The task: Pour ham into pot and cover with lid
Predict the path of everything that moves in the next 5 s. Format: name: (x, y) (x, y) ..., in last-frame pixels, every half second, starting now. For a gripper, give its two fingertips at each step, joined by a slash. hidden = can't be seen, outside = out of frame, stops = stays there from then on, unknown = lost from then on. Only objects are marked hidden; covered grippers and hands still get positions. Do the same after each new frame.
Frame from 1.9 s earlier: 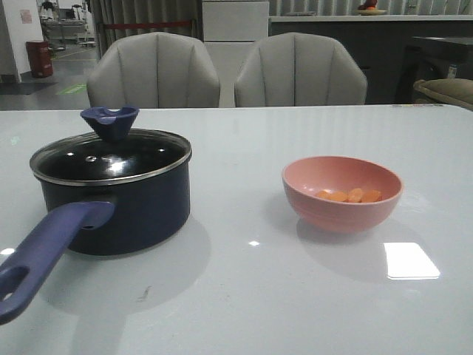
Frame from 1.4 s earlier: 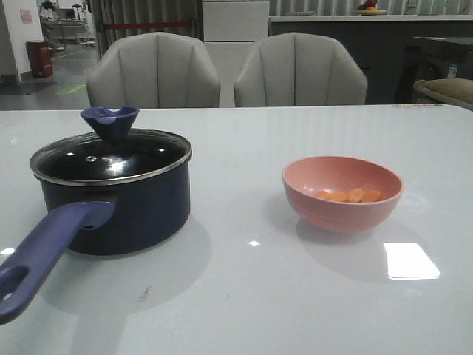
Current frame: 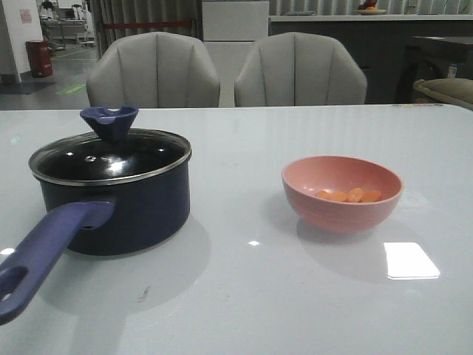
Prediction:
glass lid with blue knob: (111, 152) (111, 152) (111, 152) (111, 152) (111, 152) (111, 152) (108, 137) (102, 115) hidden hidden (3, 206)
robot's left gripper: outside outside outside (75, 105)/(139, 95) (134, 137)/(192, 135) (144, 166)/(201, 165) (153, 168)/(194, 166) (149, 138)/(191, 136) (17, 104)/(64, 104) outside outside

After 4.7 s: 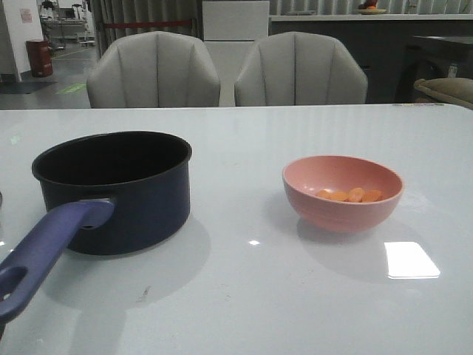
glass lid with blue knob: (1, 200) (4, 211) stops
robot's left gripper: outside outside outside/(5, 230) outside/(36, 126) outside outside stops
robot's right gripper: outside outside outside outside outside outside outside outside outside (435, 90)/outside (372, 149)/(407, 151)

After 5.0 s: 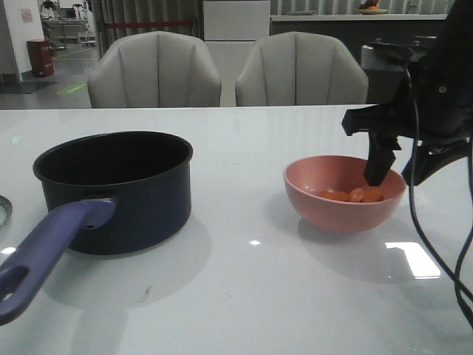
pink bowl: (343, 194) (334, 189) (248, 122) (163, 54) (111, 54) (107, 63) (103, 65) (79, 36) (153, 22) (312, 76) (370, 155)
orange ham slices: (350, 197) (342, 193) (256, 137) (169, 81) (125, 102) (123, 136) hidden hidden hidden hidden hidden
robot's right gripper: (373, 147)/(408, 149) (370, 155)/(384, 156) (321, 51)/(334, 52) outside outside outside outside outside outside (375, 2)/(389, 2) (408, 118)/(421, 118)

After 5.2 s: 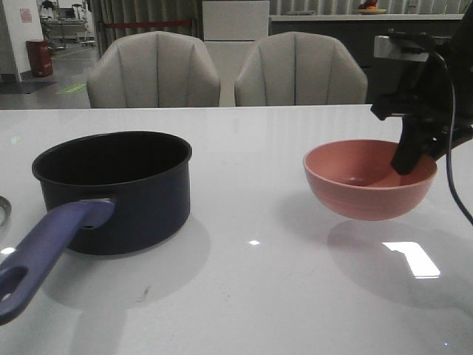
pink bowl: (370, 179) (367, 192) (366, 197) stops
robot's right gripper: (404, 137)/(417, 137) (390, 143)/(420, 142) outside outside stops

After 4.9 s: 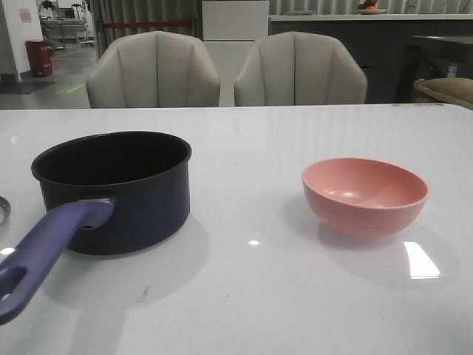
glass lid with blue knob: (4, 211) (3, 198) (13, 122) (94, 135) (110, 138) (116, 145) (107, 135) (107, 140) (110, 147) stops
robot's left gripper: outside outside outside/(39, 147) (141, 148)/(176, 148) (149, 152)/(183, 153) (154, 165)/(188, 166) (146, 149)/(180, 152) (149, 153)/(182, 156) (147, 160)/(188, 164) (160, 161)/(202, 166) (157, 160)/(198, 166)

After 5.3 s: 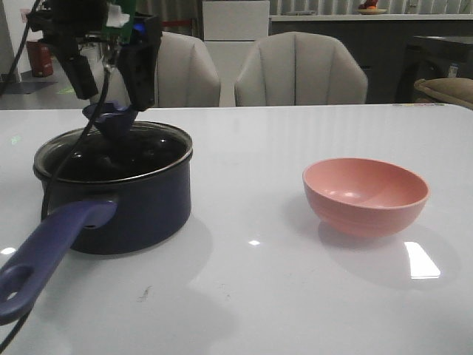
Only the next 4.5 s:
robot's left gripper: (154, 140)/(195, 147) (108, 58)/(156, 63) outside/(32, 28) outside stops

